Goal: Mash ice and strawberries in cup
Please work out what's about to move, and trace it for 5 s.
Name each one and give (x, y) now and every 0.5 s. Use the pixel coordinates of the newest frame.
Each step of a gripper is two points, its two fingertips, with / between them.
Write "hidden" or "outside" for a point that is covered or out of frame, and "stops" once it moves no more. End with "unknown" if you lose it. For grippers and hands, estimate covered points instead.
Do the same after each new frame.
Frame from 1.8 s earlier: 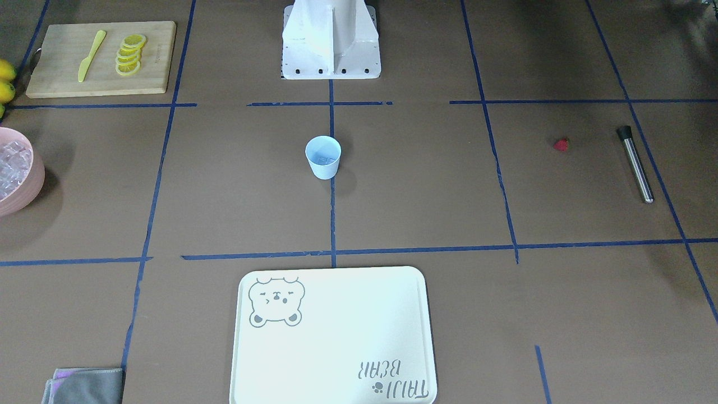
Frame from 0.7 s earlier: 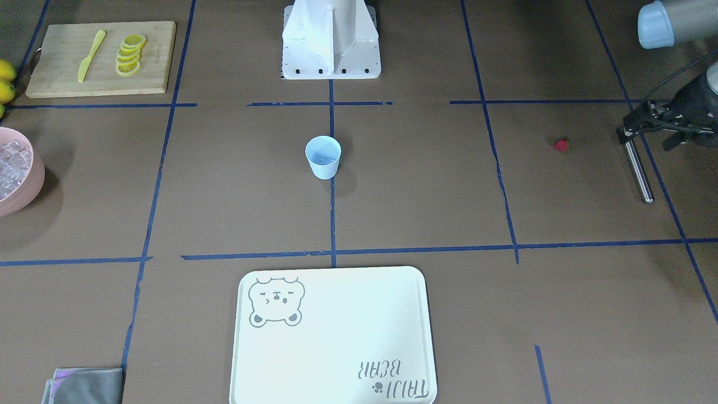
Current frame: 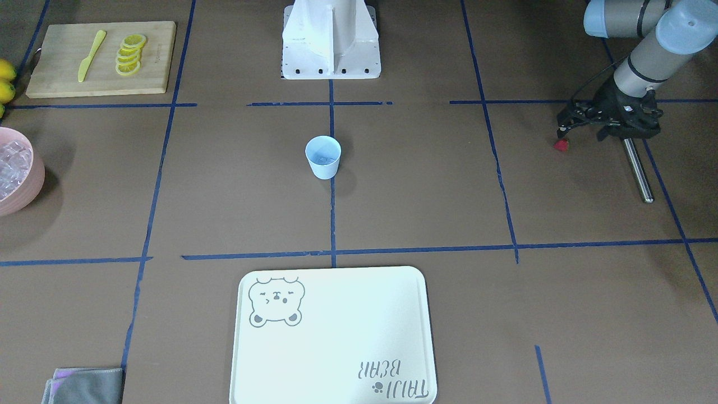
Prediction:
red strawberry: (562, 145) (562, 145) (562, 145) (562, 145) (562, 145) (553, 146) (538, 147) (522, 149) (464, 141) (396, 133) (351, 137)
robot's left gripper: (594, 140)/(558, 137) (590, 147)/(556, 143) (577, 144)/(544, 141) (571, 144)/(540, 140) (572, 145)/(542, 142) (562, 146)/(549, 145) (553, 143)/(541, 141) (530, 151)/(517, 148) (478, 148)/(463, 147) (402, 134)/(386, 134) (348, 138)/(332, 139)

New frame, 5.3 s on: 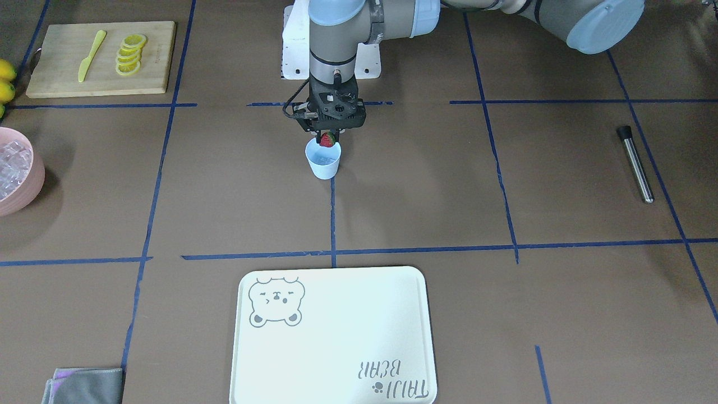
red strawberry: (326, 139) (324, 146) (322, 153) stops
robot's left gripper: (332, 141)/(316, 142) (329, 143)/(313, 144) (341, 139)/(305, 141) (421, 142)/(379, 141) (574, 160)/(529, 155) (685, 156)/(642, 149) (697, 175)/(659, 171) (678, 183)/(645, 183) (656, 185)/(624, 185) (645, 187)/(626, 187) (637, 189)/(627, 189)

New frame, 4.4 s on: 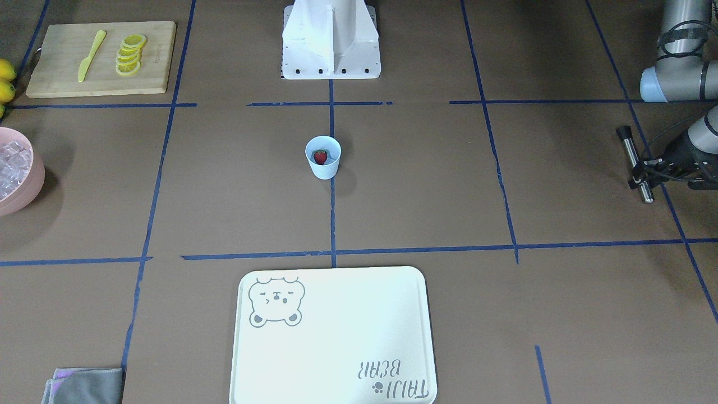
steel muddler with black tip: (635, 164) (631, 167) (626, 169) (613, 169) (590, 165) (518, 142) (435, 116) (352, 90) (328, 102) (319, 124) (319, 130)
robot's left gripper: (647, 186)/(624, 186) (638, 189)/(628, 189) (636, 193)/(624, 190) (620, 192)/(607, 185) (604, 186)/(590, 176) (524, 166)/(511, 152) (412, 124)/(404, 108) (332, 81)/(325, 66) (315, 105)/(309, 92) (309, 123)/(303, 110) (304, 128)/(298, 115)

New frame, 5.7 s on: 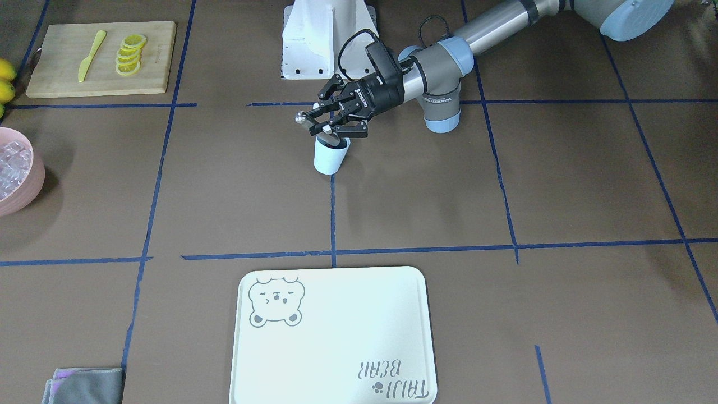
steel muddler with black tip: (321, 135) (315, 122) (325, 118) (343, 123) (370, 127) (457, 126) (529, 128) (580, 132) (631, 137) (642, 149) (645, 155)
robot's left gripper: (305, 133)/(299, 121) (299, 122)/(293, 109) (296, 112)/(289, 99) (310, 128)/(301, 114) (361, 143)/(349, 134) (455, 146)/(442, 140) (552, 142)/(536, 138) (624, 146)/(608, 147) (640, 166)/(626, 166) (648, 176)/(636, 177) (656, 181)/(645, 182)

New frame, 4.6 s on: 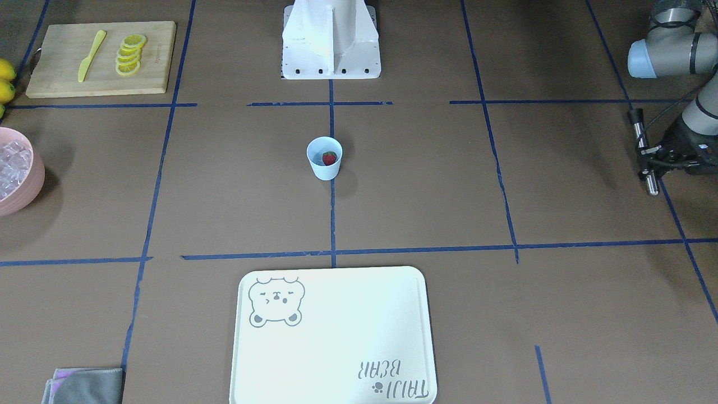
steel muddler with black tip: (644, 151) (645, 155) (647, 159) (640, 161) (630, 163) stops
robot's left gripper: (649, 178)/(638, 179) (659, 182)/(648, 183) (661, 185)/(651, 186) (646, 185)/(635, 186) (647, 184)/(625, 185) (651, 179)/(615, 179) (691, 167)/(650, 163) outside outside outside outside

